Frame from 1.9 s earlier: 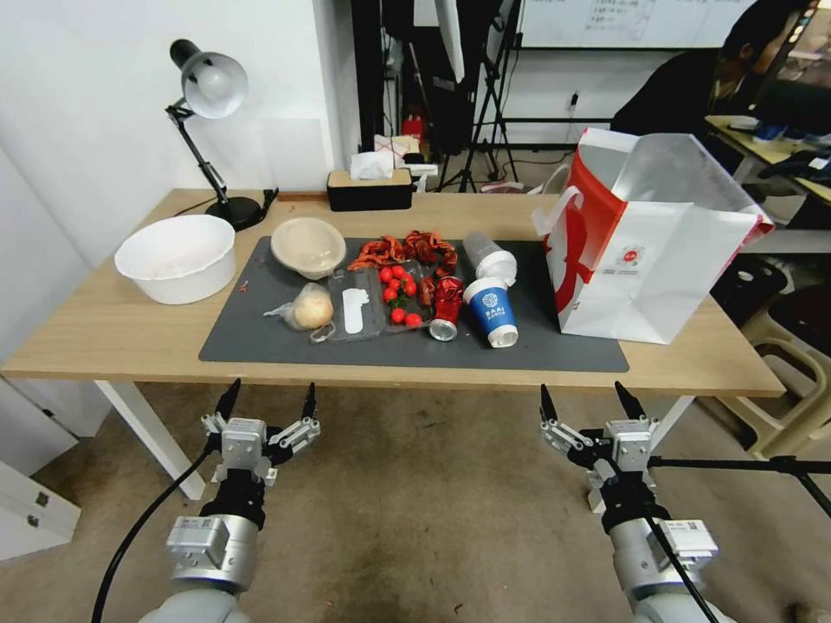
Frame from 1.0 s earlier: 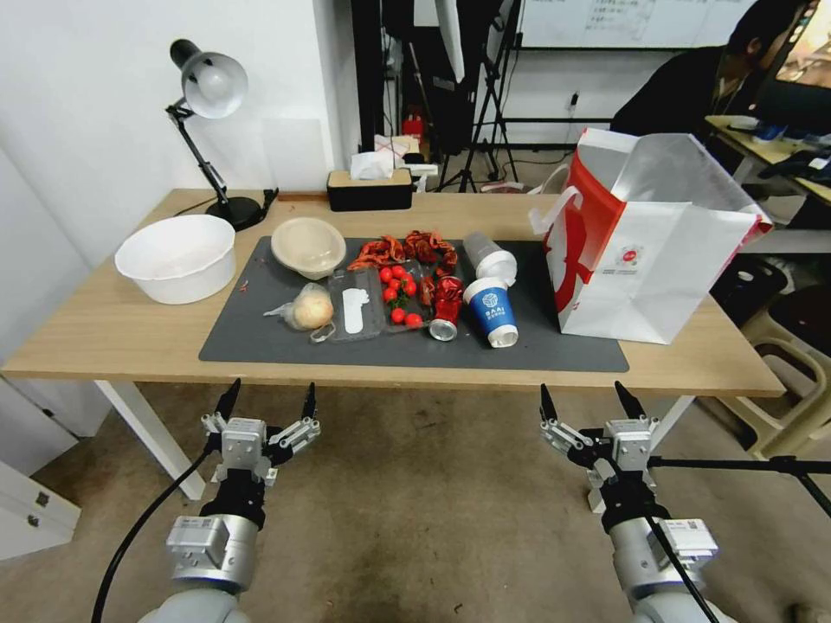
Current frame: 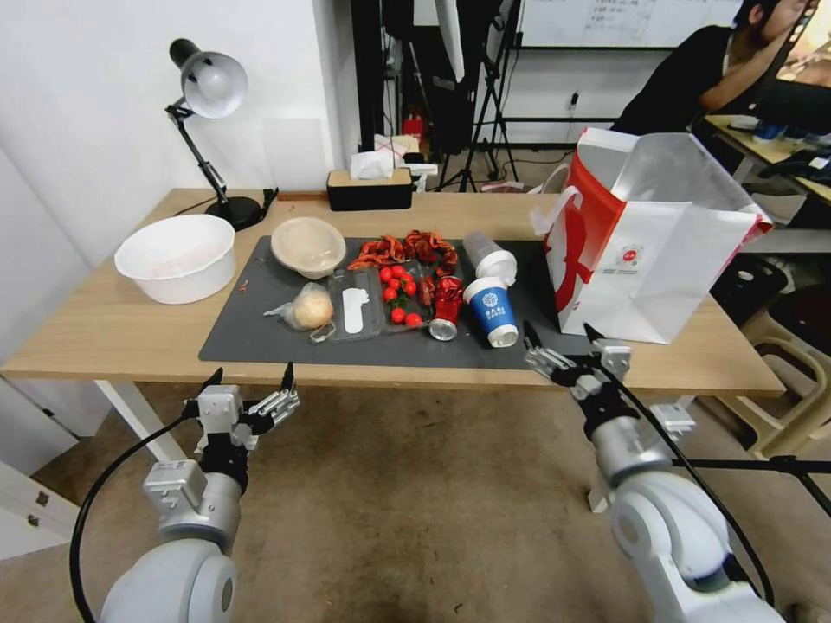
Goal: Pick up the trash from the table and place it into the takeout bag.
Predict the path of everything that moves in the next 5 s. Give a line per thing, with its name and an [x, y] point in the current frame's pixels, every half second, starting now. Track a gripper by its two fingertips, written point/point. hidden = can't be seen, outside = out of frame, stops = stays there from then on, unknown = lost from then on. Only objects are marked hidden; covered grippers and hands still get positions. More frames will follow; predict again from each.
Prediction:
blue paper cup: [492, 310] [492, 310] [501, 299] [509, 288] [518, 276] [582, 224] [645, 172] [695, 132] hidden hidden hidden
robot's left gripper: [224, 371]/[291, 365] [247, 370]/[312, 367] [236, 370]/[303, 368] stops
robot's right gripper: [601, 332]/[540, 328] [561, 314]/[510, 312] [516, 307]/[474, 305] [500, 315]/[480, 314] [516, 280]/[516, 280] [644, 110]/[643, 110] [705, 113]/[704, 113] [714, 146]/[682, 135] [729, 145]/[670, 121] [667, 148]/[606, 142] [619, 258]/[549, 267]

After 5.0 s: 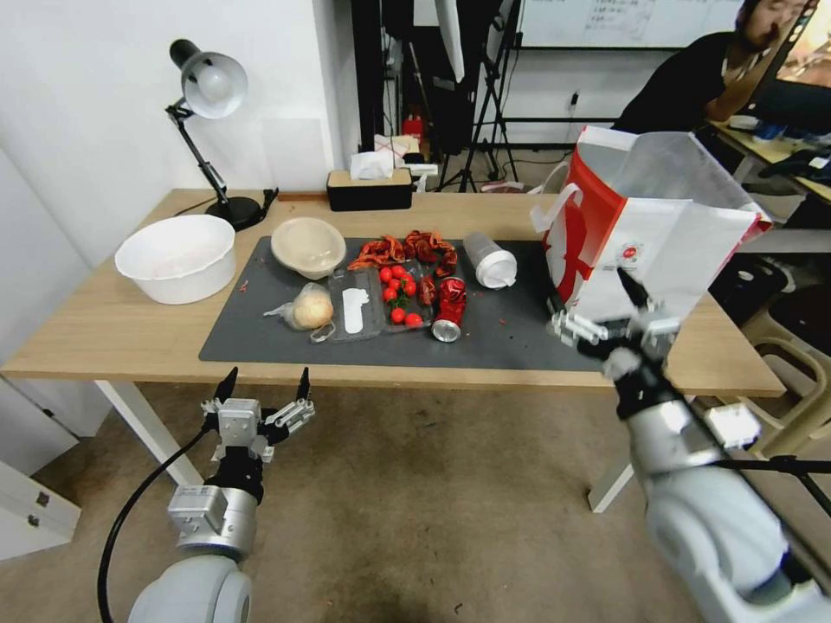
crushed red can: [449, 309] [449, 309] [449, 309] [449, 309] [449, 309] [450, 309] [455, 308] [460, 308] [549, 239] [637, 170] [691, 128]
robot's right gripper: [619, 258]/[549, 267] [628, 348]/[558, 349] [613, 380]/[547, 379] [595, 358]/[531, 354] [535, 325]/[479, 320] [485, 315]/[433, 314] [480, 322]/[433, 320] [469, 323]/[442, 322] [489, 303]/[461, 301] [651, 142]/[614, 137] [704, 166]/[670, 153]

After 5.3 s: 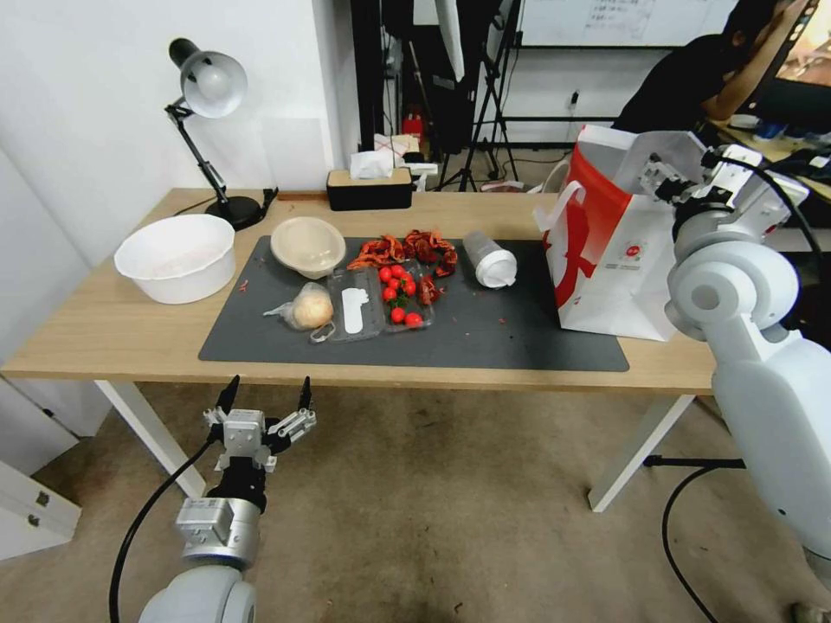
clear plastic cup with white lid: [490, 260] [490, 260] [490, 260] [490, 260] [490, 260] [490, 260] [490, 260] [490, 260] [490, 260] [490, 260] [485, 238]
robot's left gripper: [241, 378]/[308, 380] [241, 378]/[308, 379] [241, 378]/[308, 380] [241, 380]/[308, 381] [239, 382]/[305, 382] [235, 382]/[301, 382] [231, 380]/[298, 379] [229, 380]/[296, 379] [219, 381]/[287, 379] stops
robot's right gripper: [712, 174]/[657, 152] [701, 138]/[643, 110] [637, 170]/[573, 167] [600, 301]/[526, 316] [609, 390]/[539, 389] [598, 390]/[531, 387] [587, 339]/[526, 333] [543, 282]/[492, 275] [529, 254]/[483, 244] [521, 259]/[477, 250] [514, 261]/[474, 254]

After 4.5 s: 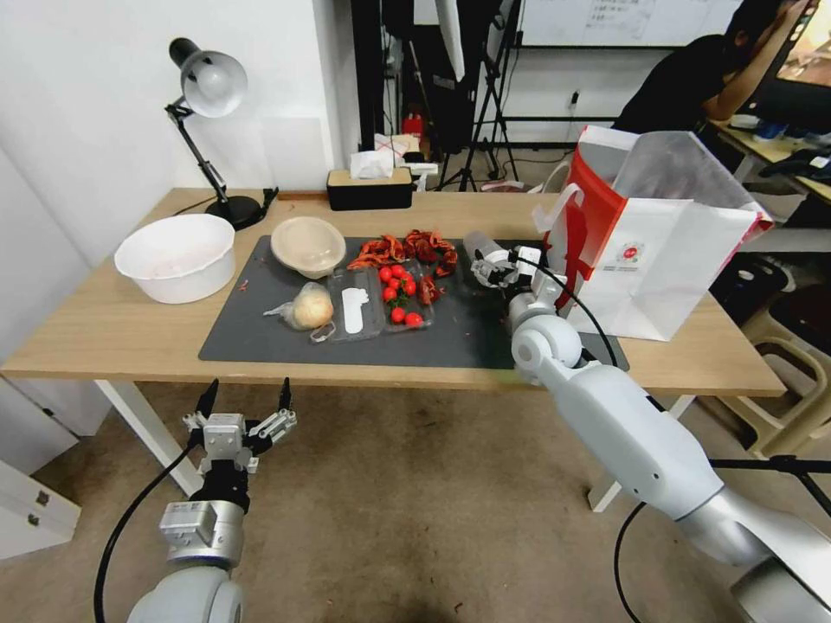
clear plastic cup with white lid: [490, 260] [485, 238] [481, 215] [476, 193] [596, 92] hidden hidden hidden hidden hidden hidden
robot's right gripper: [521, 259]/[477, 250] [514, 261]/[474, 254] [508, 262]/[476, 257] [505, 205]/[472, 199] [624, 88]/[582, 76] [707, 139]/[657, 128] [720, 140]/[650, 122] [646, 121]/[586, 113] [595, 258]/[525, 269] [619, 367]/[547, 367] [606, 393]/[539, 390]

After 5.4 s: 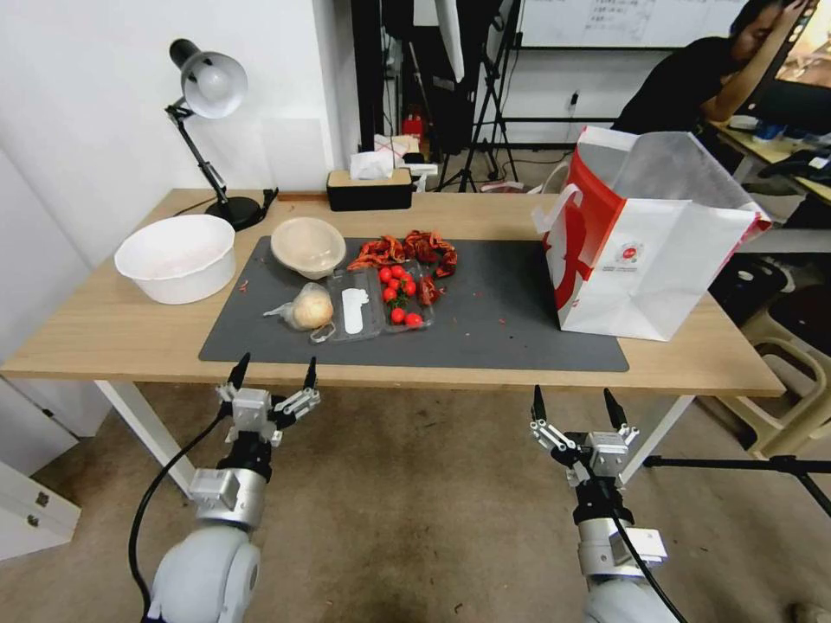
bun in plastic wrap: [309, 309] [309, 309] [309, 308] [310, 306] [310, 305] [329, 274] [385, 227] [471, 177] [562, 149] [623, 145] [654, 145]
robot's left gripper: [247, 361]/[311, 364] [263, 322]/[321, 330] [295, 298]/[345, 309] [289, 297]/[335, 308] [304, 300]/[322, 305] [323, 278]/[326, 279] [377, 224]/[380, 226] [474, 169]/[477, 171] [565, 141]/[568, 143] [639, 129]/[643, 131] [653, 141]/[665, 151]

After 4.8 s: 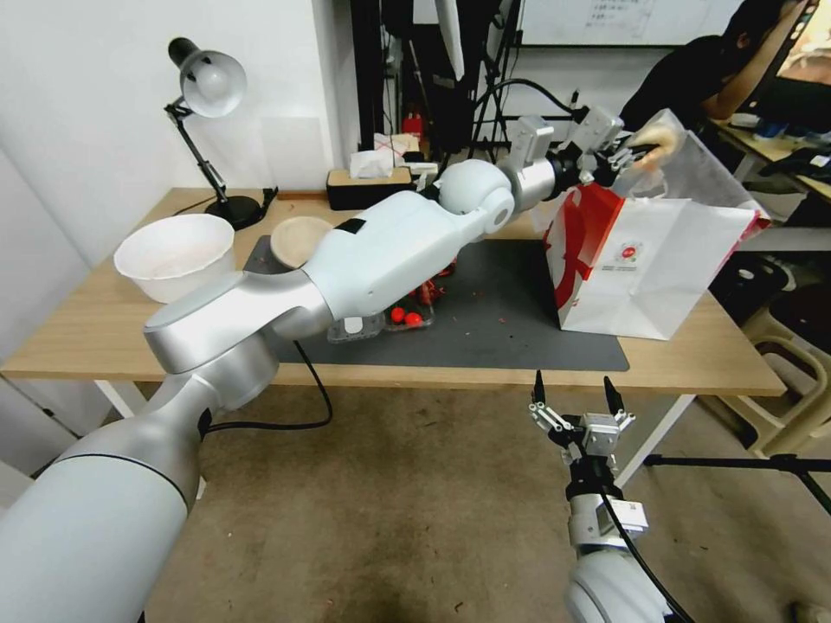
robot's left gripper: [653, 137]/[656, 139] [641, 139]/[668, 158] [588, 122]/[637, 155] [461, 150]/[504, 175] [386, 181]/[427, 202] [318, 222]/[364, 238] [295, 235]/[343, 250] [253, 288]/[307, 300] [216, 352]/[276, 354] [222, 368]/[281, 369] [241, 329]/[299, 340]

